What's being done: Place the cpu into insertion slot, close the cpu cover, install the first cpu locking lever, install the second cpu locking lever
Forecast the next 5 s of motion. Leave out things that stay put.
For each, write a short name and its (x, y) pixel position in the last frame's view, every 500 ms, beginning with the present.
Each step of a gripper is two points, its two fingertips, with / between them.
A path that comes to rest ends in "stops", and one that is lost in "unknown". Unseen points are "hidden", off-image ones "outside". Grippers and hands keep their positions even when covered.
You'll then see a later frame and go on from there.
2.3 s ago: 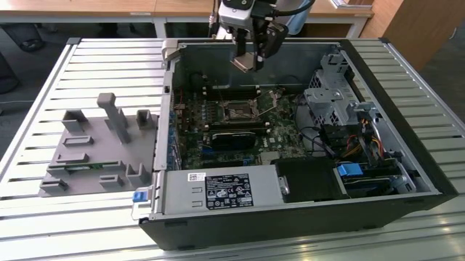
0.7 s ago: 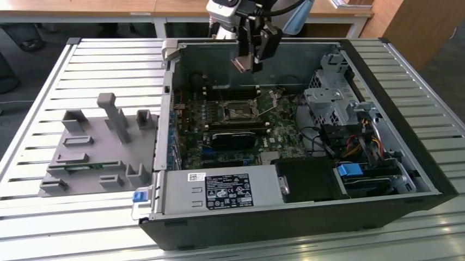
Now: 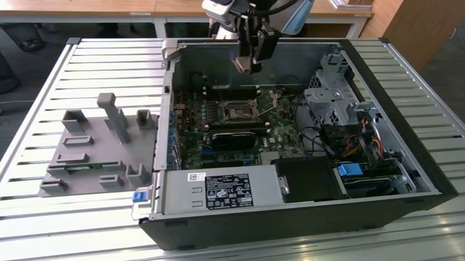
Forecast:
square silver cpu chip: (245, 63) (245, 64) (245, 64) (246, 65) (246, 66) (246, 68) (245, 70) (245, 71) (245, 73) stops
gripper: (255, 85)/(245, 71) (254, 86)/(246, 72) (253, 86)/(246, 72) (254, 87)/(247, 73) (254, 88)/(247, 74) (254, 90)/(247, 76) (254, 91)/(247, 77) (254, 93)/(248, 79) stops

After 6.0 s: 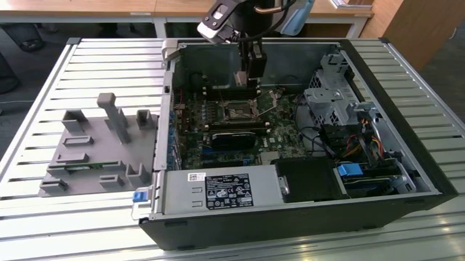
square silver cpu chip: (244, 78) (244, 79) (244, 80) (244, 82) (243, 83) (243, 84) stops

